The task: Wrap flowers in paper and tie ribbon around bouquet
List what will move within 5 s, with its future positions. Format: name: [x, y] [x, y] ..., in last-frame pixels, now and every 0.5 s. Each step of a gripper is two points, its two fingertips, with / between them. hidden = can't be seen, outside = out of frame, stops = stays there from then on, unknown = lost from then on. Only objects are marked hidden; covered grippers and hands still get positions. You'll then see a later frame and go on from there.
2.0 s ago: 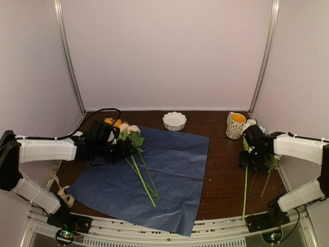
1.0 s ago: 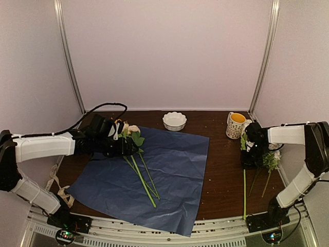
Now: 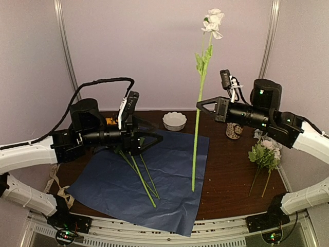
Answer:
long-stemmed white flower: [205, 85] [168, 85] [155, 83] [143, 107] [128, 146] [125, 156] stops
leafy pale pink flower bunch: [264, 161] [264, 161] [264, 161] [264, 161] [264, 161] [264, 161] [264, 160] [263, 158] [262, 145] [261, 125] [240, 112]
pale blue flower stem: [268, 155] [268, 155] [268, 155] [268, 155] [268, 155] [268, 155] [268, 155] [268, 154] [267, 140] [264, 118] [261, 134]
robot's left gripper: [158, 127]/[162, 138] [163, 126]/[165, 131] [163, 128]/[163, 129] [142, 140]/[142, 139] [128, 164]/[128, 163] [132, 166]/[133, 165] [128, 171]/[135, 164] [122, 166]/[133, 158] [112, 159]/[127, 151] [108, 154]/[125, 147] [99, 144]/[117, 141]
robot's right gripper: [198, 104]/[198, 104] [159, 106]/[159, 106] [154, 112]/[155, 112] [167, 110]/[180, 107] [172, 114]/[186, 111] [204, 124]/[218, 125] [248, 163]/[261, 169] [251, 172]/[261, 178] [253, 168]/[254, 169] [251, 139]/[251, 139] [256, 118]/[256, 119]

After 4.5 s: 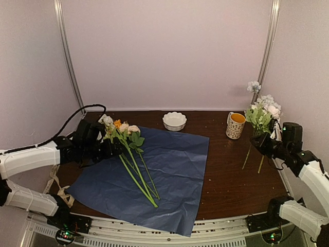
leafy pale pink flower bunch: [261, 125] [240, 112] [218, 100] [167, 113] [132, 129] [131, 133] [133, 135] [136, 138] stops
pale blue flower stem: [264, 118] [261, 134] [258, 149] [257, 156] [258, 156] [258, 156] [258, 155] [258, 155] [258, 153] [244, 120] [177, 112]
robot's left gripper: [108, 154]/[125, 147] [99, 144]/[117, 141] [88, 141]/[107, 143] [83, 143]/[102, 146] [80, 138]/[100, 139] [85, 117]/[104, 118] [84, 119]/[103, 119] stops
robot's right gripper: [251, 139]/[251, 139] [256, 118]/[256, 119] [238, 116]/[239, 116] [166, 139]/[167, 138] [132, 148]/[133, 148] [137, 149]/[143, 148] [160, 141]/[174, 135] [248, 155]/[263, 159] [249, 164]/[252, 165] [262, 131]/[263, 131] [160, 122]/[161, 121]

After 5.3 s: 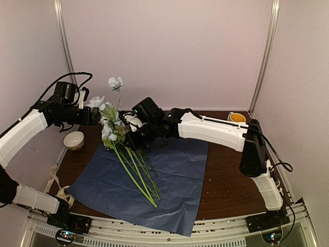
long-stemmed white flower: [125, 157] [123, 159] [121, 161] [119, 165] [116, 168] [116, 168] [118, 165] stops
pale blue flower stem: [119, 132] [117, 150] [115, 163] [114, 168] [112, 173] [114, 172] [117, 167] [115, 165] stops
robot's left gripper: [83, 117]/[101, 118] [83, 117]/[101, 118] [84, 119]/[101, 120] [86, 145]/[100, 143] [90, 168]/[106, 163] [106, 152]/[120, 149] [110, 148]/[124, 145] [104, 136]/[122, 136] [110, 127]/[128, 132] [152, 181]/[155, 205] [163, 194]/[162, 218]
robot's right gripper: [127, 142]/[128, 142] [133, 155]/[138, 152] [145, 145]/[155, 140] [181, 149]/[191, 145] [184, 153]/[194, 148] [193, 171]/[203, 166] [195, 169]/[205, 164] [203, 191]/[213, 187] [193, 196]/[202, 195] [189, 195]/[197, 196] [186, 197]/[192, 199]

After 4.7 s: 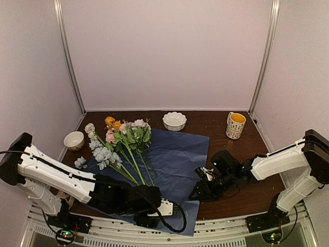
blue wrapping paper: [147, 178] [146, 178] [144, 176] [142, 174] [140, 173] stops
robot's left gripper: [160, 195]/[159, 219] [163, 193]/[162, 218] [168, 195]/[167, 221] [167, 196]/[168, 222] [161, 194]/[162, 198] [154, 184]/[154, 184] [150, 175]/[150, 176] [152, 171]/[152, 171] [154, 173]/[154, 173] [154, 174]/[154, 174] [154, 175]/[154, 176]
robot's right gripper: [189, 199]/[197, 200] [185, 195]/[190, 196] [182, 188]/[182, 188] [176, 183]/[176, 184] [176, 183]/[177, 183] [184, 158]/[193, 156] [178, 172]/[184, 169] [193, 174]/[197, 172] [195, 179]/[199, 168] [189, 185]/[188, 177] [189, 180]/[189, 180]

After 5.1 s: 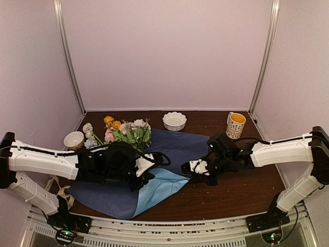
robot's left gripper: [153, 176]/[153, 176] [153, 176]/[153, 176] [154, 180]/[154, 180] [155, 178]/[155, 178] [155, 176]/[155, 176] [153, 179]/[153, 179] [154, 179]/[154, 179] [154, 179]/[154, 179] [144, 150]/[157, 164] [107, 168]/[113, 170] [96, 171]/[103, 171]
robot's right gripper: [190, 180]/[190, 180] [191, 178]/[191, 177] [195, 170]/[197, 167] [179, 172]/[180, 172] [191, 188]/[191, 188] [194, 178]/[196, 177] [177, 174]/[182, 171] [174, 178]/[174, 178] [176, 181]/[176, 181] stops

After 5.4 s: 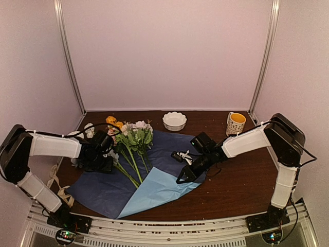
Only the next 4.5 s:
long-stemmed white flower: [116, 162] [118, 156] stops
pale blue flower stem: [110, 166] [117, 155] [117, 153] [116, 154] stops
robot's left gripper: [103, 167]/[111, 168] [119, 159]/[126, 161] [117, 157]/[126, 160] [134, 158]/[143, 165] [144, 193]/[148, 200] [144, 193]/[148, 201] [144, 194]/[148, 201] [139, 199]/[144, 206] [139, 200]/[143, 207] [134, 203]/[140, 210]
robot's right gripper: [177, 182]/[178, 182] [175, 178]/[175, 178] [172, 175]/[172, 175] [171, 174]/[171, 174] [171, 174]/[173, 174] [178, 169]/[180, 168] [189, 185]/[190, 184] [202, 183]/[203, 182] [182, 181]/[183, 180] [181, 189]/[181, 189]

